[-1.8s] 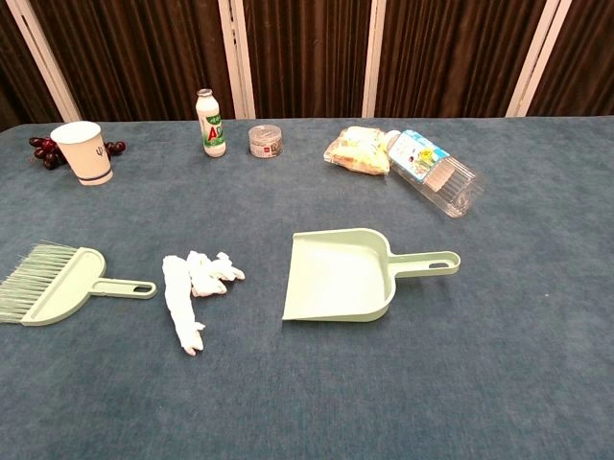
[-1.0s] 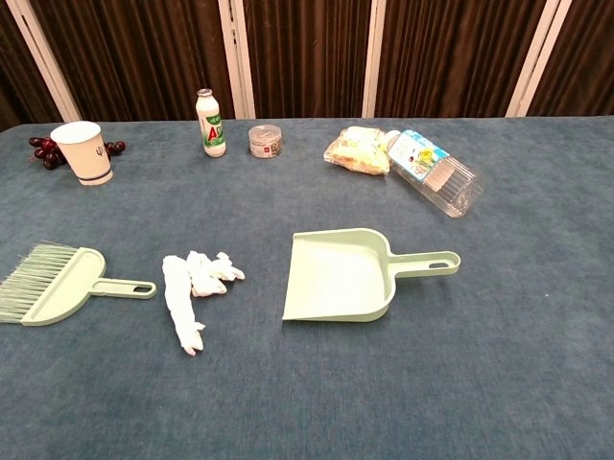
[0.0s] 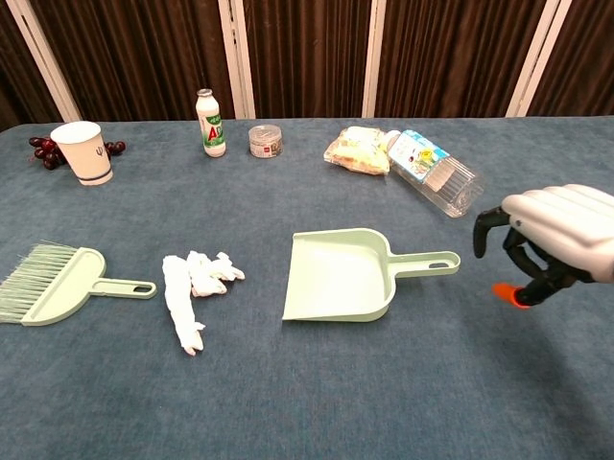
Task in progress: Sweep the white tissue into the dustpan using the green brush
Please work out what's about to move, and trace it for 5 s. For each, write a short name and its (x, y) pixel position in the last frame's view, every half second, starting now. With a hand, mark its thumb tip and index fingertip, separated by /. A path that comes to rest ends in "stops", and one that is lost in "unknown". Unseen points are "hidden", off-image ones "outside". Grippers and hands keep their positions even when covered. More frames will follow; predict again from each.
green hand brush: (59, 285) (59, 285) (59, 285) (59, 285) (59, 285) (59, 285) (59, 285) (59, 285) (63, 283) (80, 274) (105, 274)
left robot hand: outside outside outside outside outside (15, 246)/(47, 203) (50, 269)/(77, 238) (85, 290)/(106, 266) (104, 297)/(120, 278) (122, 284)/(135, 264) (145, 279)/(156, 257)
right robot hand: (494, 287)/(479, 256) (442, 283)/(431, 251) (439, 279)/(426, 244) (440, 287)/(435, 262) (436, 274)/(429, 249) (436, 272)/(429, 247) (434, 272)/(427, 247) (434, 270)/(426, 245) (434, 269)/(427, 244) (437, 271)/(427, 247) (447, 276)/(434, 252)

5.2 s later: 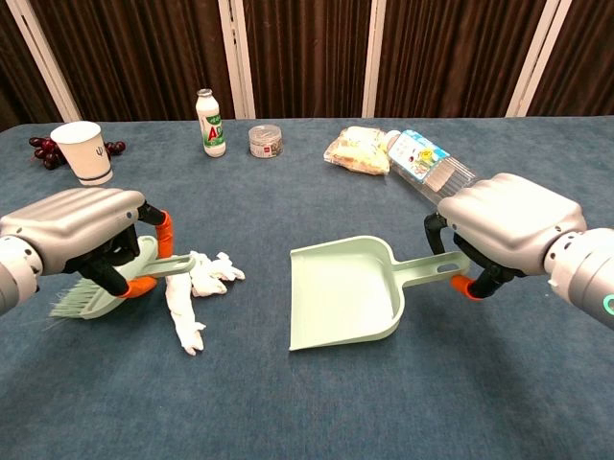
green dustpan: (357, 290) (354, 287) (354, 284) (354, 289) (358, 287) (359, 284) (364, 280) (373, 278) (374, 279) (372, 284) (374, 287)
green hand brush: (114, 277) (172, 277) (229, 284) (282, 270) (356, 249) (365, 223) (339, 179) (306, 189) (265, 203) (271, 226) (319, 233)
long twisted white tissue: (182, 303) (185, 306) (213, 320) (268, 309) (343, 297) (345, 291) (303, 287) (287, 291) (287, 292) (294, 295) (318, 297)
crumpled white tissue wad: (213, 273) (214, 274) (248, 283) (299, 280) (368, 270) (369, 267) (359, 267) (363, 271) (363, 272) (361, 277) (373, 282)
left robot hand: (154, 281)/(164, 259) (204, 271)/(214, 244) (262, 276)/(268, 247) (314, 259)/(318, 228) (385, 236)/(384, 202) (391, 210)/(388, 177) (351, 166)/(354, 138) (300, 164)/(303, 153) (260, 174)/(263, 166) (267, 198)/(271, 191) (322, 206)/(325, 200)
right robot hand: (453, 279)/(439, 254) (450, 273)/(437, 248) (449, 269)/(436, 244) (450, 275)/(437, 250) (454, 271)/(441, 246) (455, 269)/(442, 244) (460, 266)/(447, 241) (469, 269)/(457, 244) (470, 270)/(458, 245) (468, 276)/(456, 251) (470, 280)/(458, 255)

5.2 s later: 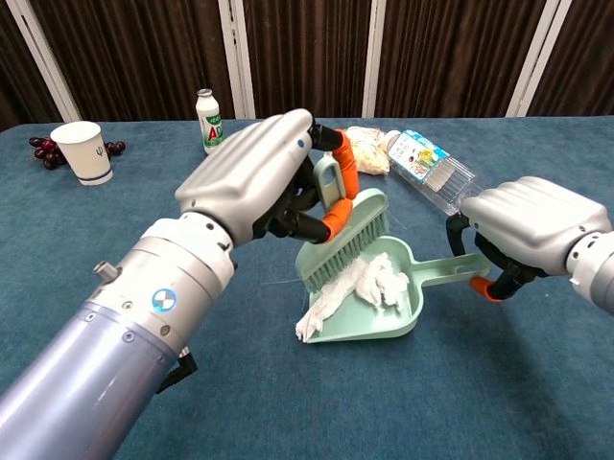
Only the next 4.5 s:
green hand brush: (342, 230) (368, 222) (372, 201) (341, 175) (280, 149) (238, 160) (157, 186) (104, 225) (125, 282) (125, 282)
long twisted white tissue: (332, 297) (348, 295) (353, 289) stops
crumpled white tissue wad: (382, 283) (391, 285) (395, 283) stops
left robot hand: (349, 203)/(351, 196) (380, 194)/(382, 188) (379, 168)/(380, 161) (345, 138)/(346, 132) (280, 111)/(282, 106) (239, 125)/(242, 119) (171, 168)/(173, 162) (99, 199)/(130, 164) (61, 221)/(151, 131) (0, 244)/(64, 158)
right robot hand: (472, 280)/(460, 255) (474, 279)/(460, 254) (477, 279)/(464, 254) (481, 281)/(459, 243) (490, 280)/(441, 203) (498, 265)/(451, 194) (495, 247)/(450, 172) (493, 238)/(448, 161) (516, 237)/(468, 160) (586, 241)/(530, 158)

